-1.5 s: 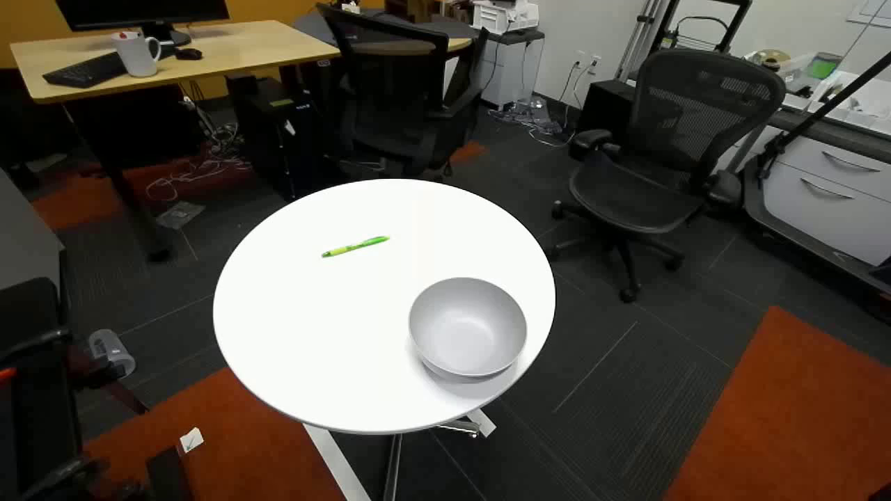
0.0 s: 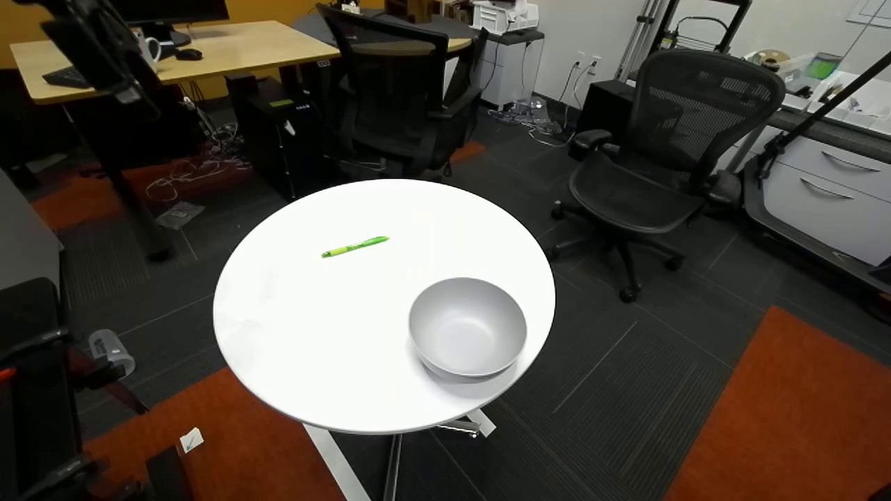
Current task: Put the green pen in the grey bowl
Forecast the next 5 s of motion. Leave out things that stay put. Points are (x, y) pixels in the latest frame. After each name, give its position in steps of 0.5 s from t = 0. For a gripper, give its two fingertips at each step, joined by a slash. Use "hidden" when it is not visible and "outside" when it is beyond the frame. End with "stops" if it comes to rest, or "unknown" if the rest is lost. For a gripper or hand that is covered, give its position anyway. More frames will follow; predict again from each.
green pen: (355, 246) (355, 246) (355, 246) (355, 246) (355, 246) (355, 246) (355, 246) (358, 235) (363, 219) (371, 202) (411, 189)
gripper: (157, 115)/(158, 88) (255, 173)/(247, 146) (309, 195)/(297, 170) (327, 216)/(316, 191) (343, 233)/(332, 207) (358, 241)/(346, 215) (363, 249)/(351, 223) (361, 249)/(356, 237) (360, 244)/(358, 242) (374, 200)/(373, 198) (419, 183)/(418, 180)

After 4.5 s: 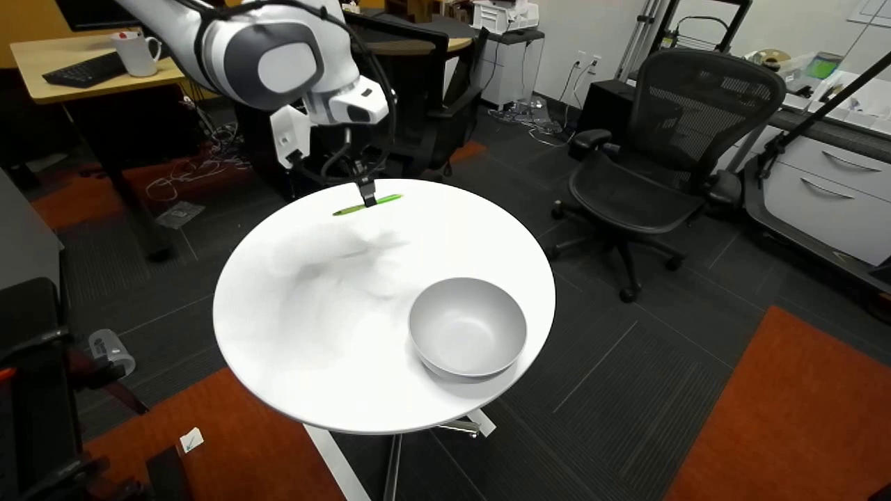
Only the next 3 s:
green pen: (368, 205) (409, 187) (441, 216) (450, 245) (456, 270) (459, 299) (463, 329)
gripper: (372, 204)/(371, 201) (416, 181)/(415, 178) (443, 215)/(442, 212) (450, 244)/(450, 240) (457, 269)/(458, 266) (468, 292)/(470, 288) (464, 306)/(477, 282)

